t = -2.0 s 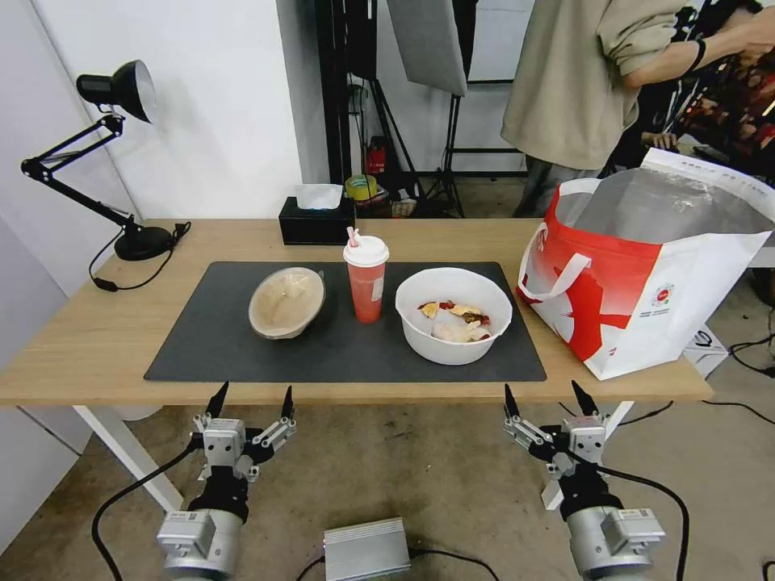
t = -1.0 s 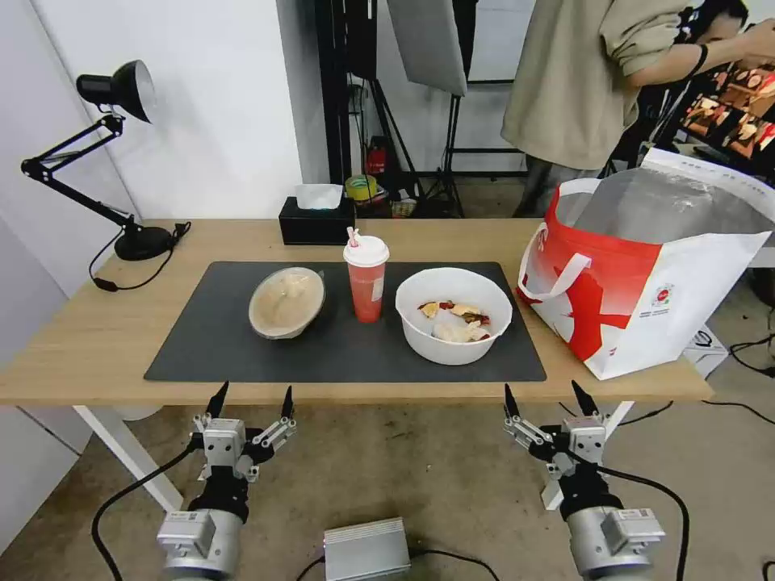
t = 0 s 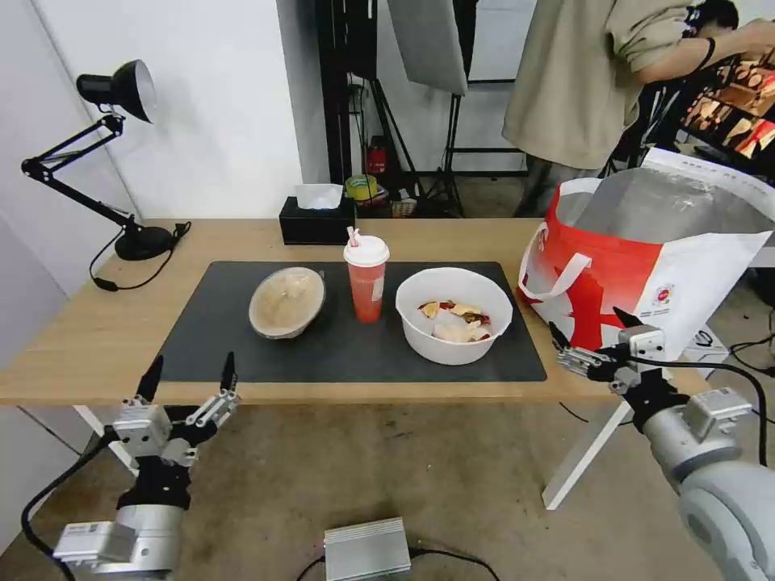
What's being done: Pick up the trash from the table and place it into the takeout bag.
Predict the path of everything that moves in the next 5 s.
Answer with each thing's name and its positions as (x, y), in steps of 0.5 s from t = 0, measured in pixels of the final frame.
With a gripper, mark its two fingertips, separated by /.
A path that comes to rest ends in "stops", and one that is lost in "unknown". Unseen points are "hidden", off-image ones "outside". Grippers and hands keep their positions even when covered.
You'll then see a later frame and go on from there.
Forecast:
robot's left gripper: (159, 362)/(232, 356) (192, 374)/(261, 370) (207, 382)/(274, 379) (201, 389)/(270, 387) (199, 389)/(267, 386) (200, 389)/(266, 387) (198, 392)/(264, 389) (199, 393)/(264, 390) (198, 394)/(263, 391) (202, 397)/(265, 394) (206, 398)/(269, 395)
robot's right gripper: (616, 310)/(552, 324) (570, 304)/(512, 329) (538, 288)/(485, 323) (493, 277)/(450, 318) (465, 282)/(429, 319) (448, 283)/(416, 317) (435, 300)/(405, 335) (436, 311)/(407, 346) (433, 313)/(405, 348) stops

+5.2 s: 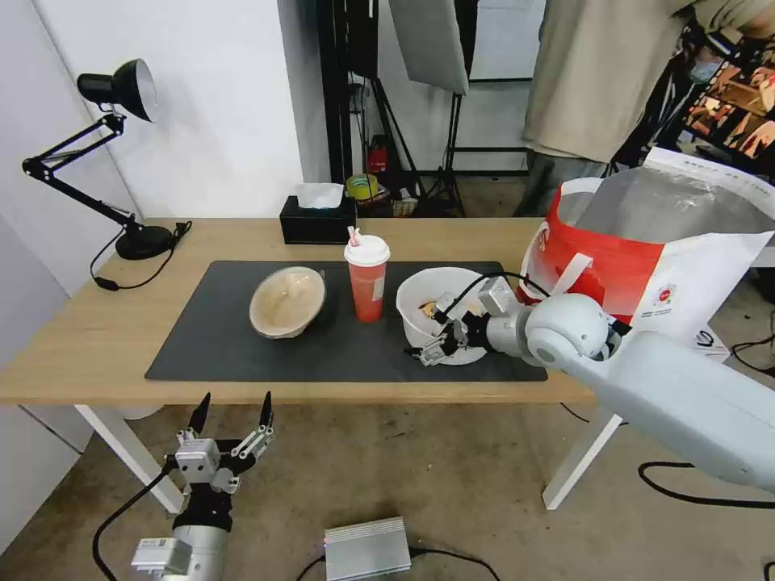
white plastic bowl with food scraps: (453, 315) (453, 315) (456, 313) (463, 307) (470, 300) (477, 294) (481, 280) (501, 238) (545, 176) (612, 144) (653, 147)
robot's left gripper: (207, 398)/(270, 395) (208, 398)/(271, 395) (208, 398)/(270, 395) (206, 398)/(270, 395) (203, 400)/(267, 397) (202, 398)/(267, 396) (201, 398)/(267, 396) (203, 399)/(269, 398) (206, 401)/(272, 401) (212, 405)/(276, 406) (221, 403)/(284, 406)
robot's right gripper: (434, 318)/(406, 352) (426, 325)/(413, 341) (421, 334)/(421, 334) (422, 332)/(422, 332) (427, 328)/(426, 329) (436, 327)/(436, 327) (437, 320)/(437, 320) (448, 285)/(448, 285) (489, 217)/(489, 218) (549, 177)/(548, 177) (595, 175)/(595, 175)

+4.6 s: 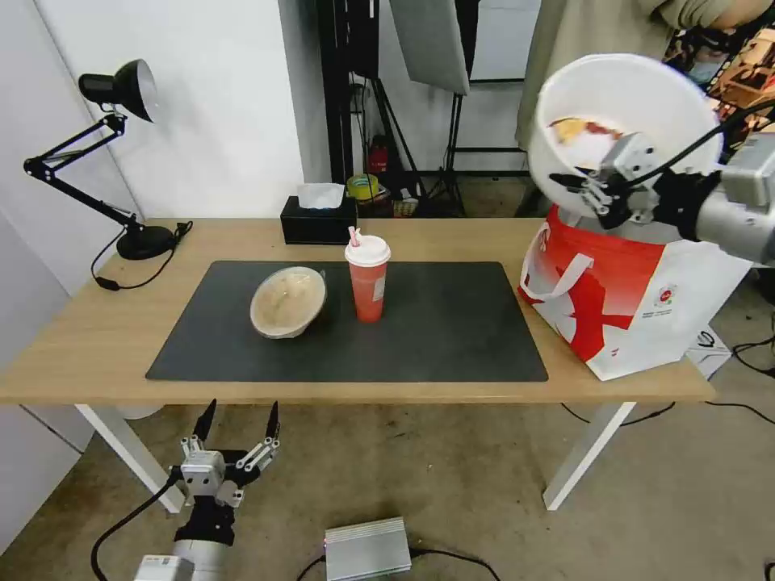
white plastic bowl with food scraps: (624, 139) (660, 149) (672, 171) (667, 189) (667, 194) (654, 212) (645, 225) (653, 221) stops
robot's right gripper: (561, 176)/(561, 176) (599, 175)/(598, 175) (601, 201)/(600, 201) (599, 217)/(599, 217) (600, 219)/(600, 219) (614, 206)/(594, 222) (637, 187)/(589, 226) (649, 152)/(589, 195) (673, 102)/(602, 150) (684, 88)/(607, 133) (669, 64)/(590, 87)

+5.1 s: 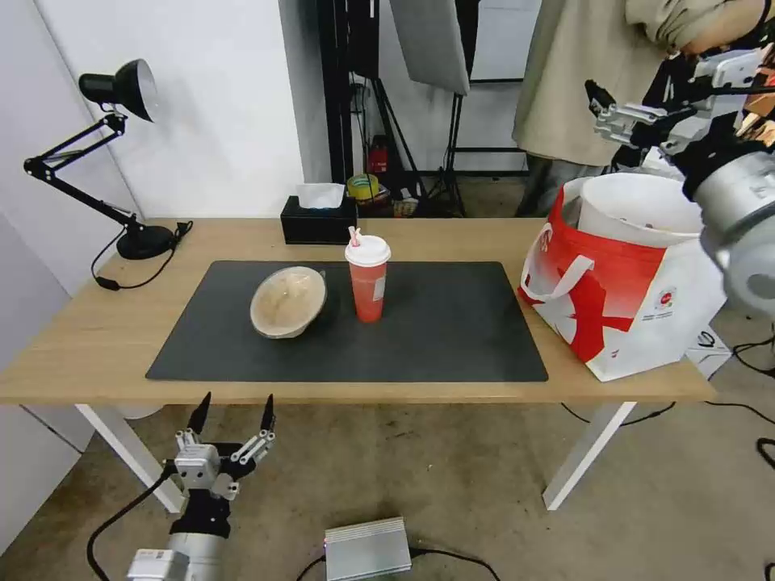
robot's left gripper: (205, 396)/(270, 396) (185, 375)/(254, 373) (170, 372)/(242, 368) (168, 374)/(240, 369) (165, 376)/(238, 372) (169, 375)/(241, 371) (172, 377)/(243, 373) (168, 384)/(239, 380) (163, 394)/(235, 389) (158, 400)/(232, 395) (158, 405)/(230, 398)
robot's right gripper: (669, 60)/(589, 78) (616, 140)/(547, 148) (560, 219)/(497, 228) (532, 291)/(473, 302) (525, 320)/(466, 333) (519, 344)/(461, 359) (512, 350)/(455, 365) (496, 347)/(442, 365) (470, 340)/(420, 362) (443, 321)/(396, 343) (420, 308)/(376, 330)

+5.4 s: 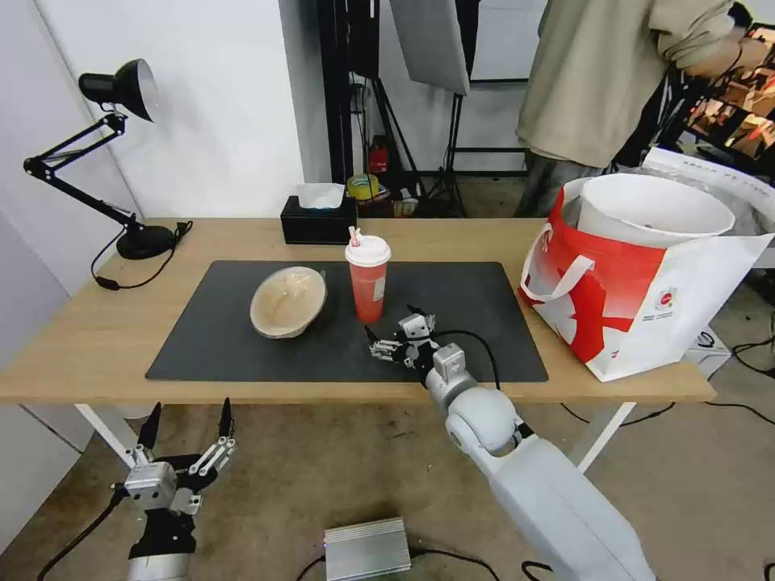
red paper cup with white lid: (367, 276) (367, 276) (367, 276) (367, 276) (367, 276) (366, 274) (365, 271) (368, 269) (365, 264) (372, 239) (386, 190)
robot's left gripper: (157, 410)/(229, 403) (159, 413)/(229, 406) (161, 415)/(230, 407) (162, 415)/(230, 407) (163, 416)/(230, 408) (165, 417)/(231, 409) (167, 418)/(233, 411) (169, 420)/(234, 412) (169, 421)/(235, 413) (165, 419)/(232, 411) (156, 417)/(224, 410)
robot's right gripper: (408, 306)/(366, 327) (401, 301)/(360, 320) (394, 288)/(353, 306) (392, 276)/(351, 295) (387, 276)/(348, 294) (385, 277)/(347, 295) (384, 280)/(348, 297) (374, 283)/(357, 290) (370, 283)/(364, 286) (375, 261)/(370, 264) (384, 219)/(379, 221)

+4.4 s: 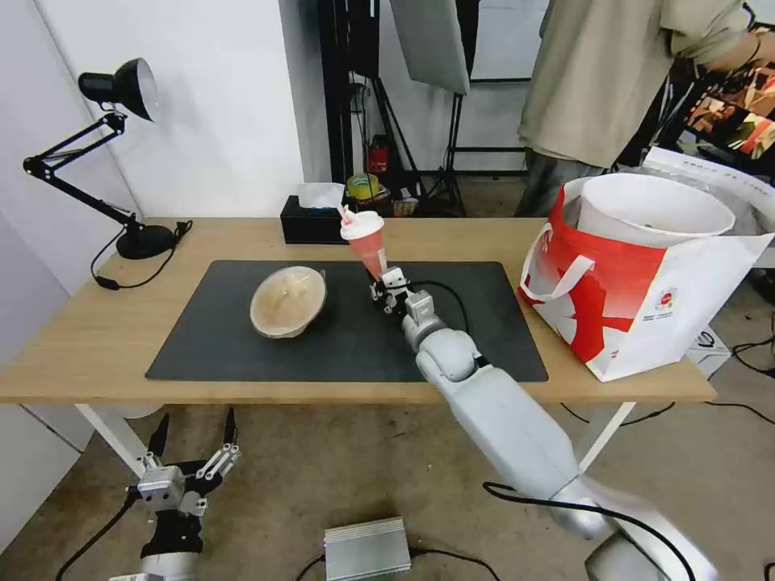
red paper cup with white lid: (369, 249) (383, 200) (409, 145) (484, 76) (581, 48) (642, 59) (675, 75) (671, 116) (639, 152) (623, 172) (625, 168)
robot's left gripper: (166, 419)/(232, 411) (158, 418)/(226, 411) (155, 415)/(223, 410) (156, 408)/(225, 404) (171, 401)/(239, 402) (175, 399)/(244, 401) (179, 397)/(247, 401) (186, 395)/(254, 402) (187, 396)/(256, 405) (187, 399)/(256, 407) (192, 402)/(259, 410)
robot's right gripper: (374, 268)/(369, 270) (381, 230)/(375, 232) (407, 174)/(402, 177) (485, 112)/(479, 116) (592, 95)/(584, 101) (664, 93)/(655, 101) (700, 102)/(693, 110) (701, 135)/(696, 143) (668, 166)/(664, 173) (652, 181)/(648, 188) (658, 173)/(654, 180)

